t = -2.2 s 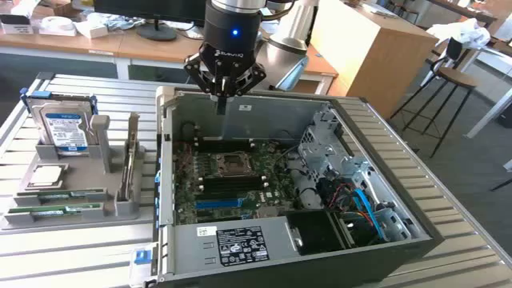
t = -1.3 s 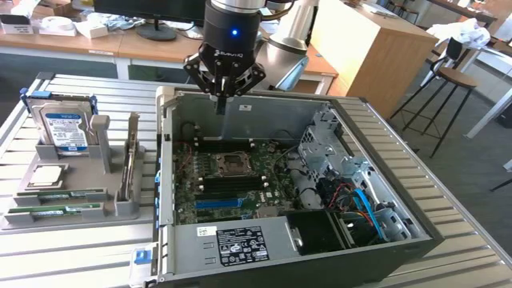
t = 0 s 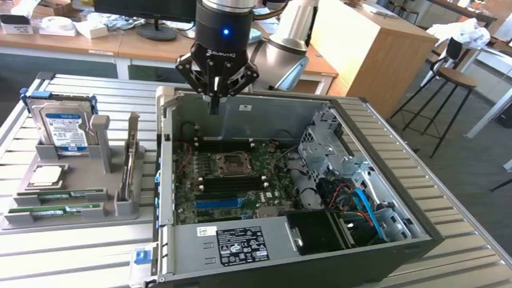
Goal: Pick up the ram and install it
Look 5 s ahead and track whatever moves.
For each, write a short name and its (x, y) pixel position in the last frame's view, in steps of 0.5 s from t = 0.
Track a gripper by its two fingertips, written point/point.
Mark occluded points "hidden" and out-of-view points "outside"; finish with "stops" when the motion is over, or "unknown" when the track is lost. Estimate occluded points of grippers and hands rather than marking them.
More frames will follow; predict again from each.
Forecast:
black robot gripper: (212, 114)/(216, 114) (205, 114)/(209, 114) (197, 114)/(201, 114) (188, 114)/(192, 114) (178, 114)/(182, 114) (169, 114)/(173, 114) (159, 114)/(163, 114) (150, 114)/(154, 114) (141, 114)/(145, 114) (132, 114)/(136, 114) (123, 114)/(128, 114)

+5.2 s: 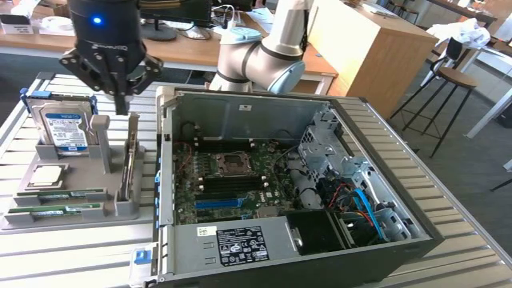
black robot gripper: (119, 114)/(124, 114) (108, 114)/(113, 114) (98, 114)/(102, 114) (87, 114)/(92, 114) (75, 114)/(80, 114) (63, 113)/(68, 112) (53, 113)/(58, 113) (44, 114)/(50, 113) (41, 114)/(47, 114) stops

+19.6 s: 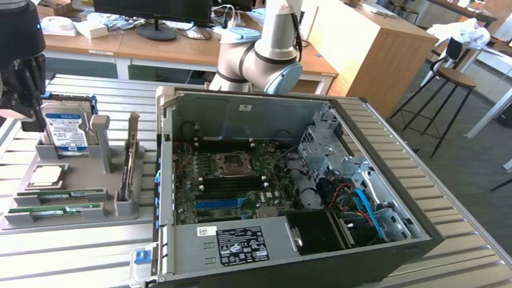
black robot gripper: (33, 131)/(35, 128) (33, 131)/(35, 128) (33, 131)/(35, 128) (33, 131)/(35, 128) (32, 134)/(37, 126) (30, 136)/(38, 123) (31, 139)/(39, 126) (33, 143)/(41, 130) (35, 147)/(43, 134) (37, 150)/(44, 137) (38, 153)/(45, 140)

